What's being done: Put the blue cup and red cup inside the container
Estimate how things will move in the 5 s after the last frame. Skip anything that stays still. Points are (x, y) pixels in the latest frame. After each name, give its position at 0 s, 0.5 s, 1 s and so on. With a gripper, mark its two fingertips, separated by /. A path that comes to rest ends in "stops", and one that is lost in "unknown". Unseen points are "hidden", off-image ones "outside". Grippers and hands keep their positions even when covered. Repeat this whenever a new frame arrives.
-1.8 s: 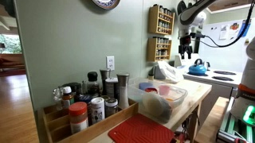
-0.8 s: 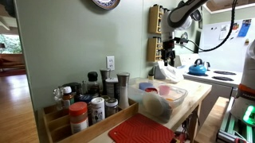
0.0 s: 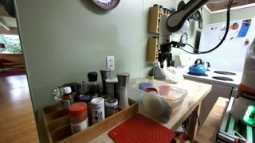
blue cup: (146, 86) (146, 86) (146, 86) (146, 86) (147, 85) (148, 79) (151, 69) (152, 70) (149, 73) (143, 78) (139, 85)
gripper: (168, 67)/(162, 68) (162, 76)/(156, 77) (157, 81)/(149, 82) (155, 85)/(148, 86) (152, 86)/(151, 86) (152, 79)/(152, 79) (155, 63)/(155, 63) (155, 70)/(155, 70) (154, 70)/(154, 70) (144, 76)/(144, 76) (141, 82)/(141, 82)

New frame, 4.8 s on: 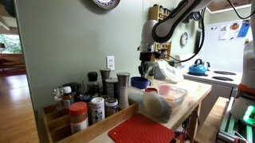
blue cup: (140, 83) (138, 89) (136, 94) stops
red cup: (164, 90) (164, 90) (164, 90) (164, 90) (164, 90) (164, 90) (164, 90) (165, 90) (165, 83) (160, 73) (153, 72)
gripper: (142, 80)/(142, 80) (140, 85)/(140, 85) (139, 87)/(137, 88) (142, 72)/(136, 73) (161, 74)/(154, 75) (166, 77)/(158, 78) (172, 83)/(166, 85) (172, 89)/(169, 90) (169, 84)/(169, 84) (163, 69)/(163, 69) (150, 70)/(150, 70)

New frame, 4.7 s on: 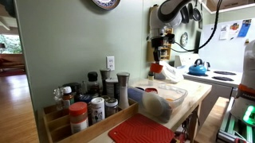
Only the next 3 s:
red cup: (156, 68) (150, 75) (144, 82) (139, 88) (139, 90) stops
gripper: (158, 68)/(158, 68) (142, 73)/(141, 73) (139, 81)/(139, 81) (142, 86)/(141, 87) (141, 86)/(139, 87) (145, 71)/(141, 73) (152, 58)/(151, 57)

